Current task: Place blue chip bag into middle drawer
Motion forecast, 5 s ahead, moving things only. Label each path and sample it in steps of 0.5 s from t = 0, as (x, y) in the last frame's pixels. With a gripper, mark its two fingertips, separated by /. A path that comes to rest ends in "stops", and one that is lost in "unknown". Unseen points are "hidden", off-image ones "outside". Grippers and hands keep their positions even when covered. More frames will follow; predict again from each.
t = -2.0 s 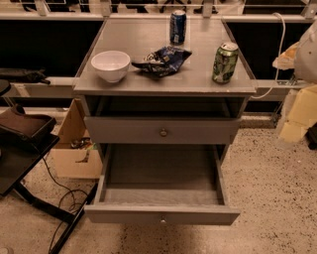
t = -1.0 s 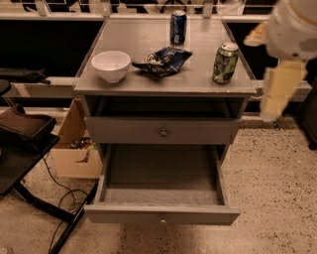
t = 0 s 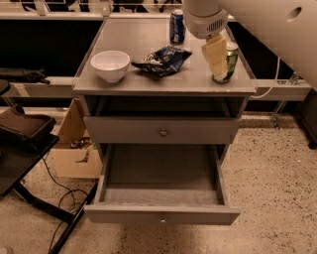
blue chip bag: (163, 62) (163, 62) (163, 62) (163, 62) (163, 62) (163, 61) (163, 61) (170, 56) (191, 50) (205, 67) (188, 115)
robot gripper: (185, 22)/(220, 78) (183, 21)/(219, 78) (169, 14)/(205, 68) (152, 20)/(185, 66) (146, 37)/(173, 73) (147, 49)/(158, 70) (151, 56)/(157, 67) (159, 53)/(162, 63) (180, 48)/(181, 57) (188, 61)/(190, 71) (171, 101)/(175, 115)

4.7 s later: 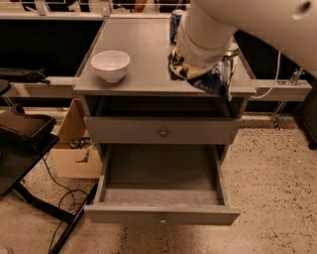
blue chip bag: (203, 74) (180, 136) (160, 144) (149, 131) (150, 130) (146, 149) (156, 165) (172, 175) (182, 177) (186, 178) (186, 178)
robot gripper: (186, 66)/(188, 78) (164, 118)/(169, 133) (150, 125)/(153, 140) (145, 115)/(146, 128) (150, 114)/(151, 126) (145, 131)/(148, 145) (155, 146)/(159, 161) (172, 158)/(175, 172) (182, 161)/(184, 174) (186, 162)/(188, 175) (186, 162)/(188, 175)

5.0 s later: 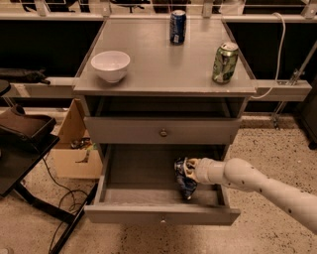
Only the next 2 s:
blue chip bag: (186, 178) (184, 173) (183, 167) (182, 159) (181, 152)
robot gripper: (186, 162)/(188, 175) (188, 157)/(180, 181) (196, 158)/(186, 193) (207, 163)/(198, 208) (219, 167)/(211, 223)

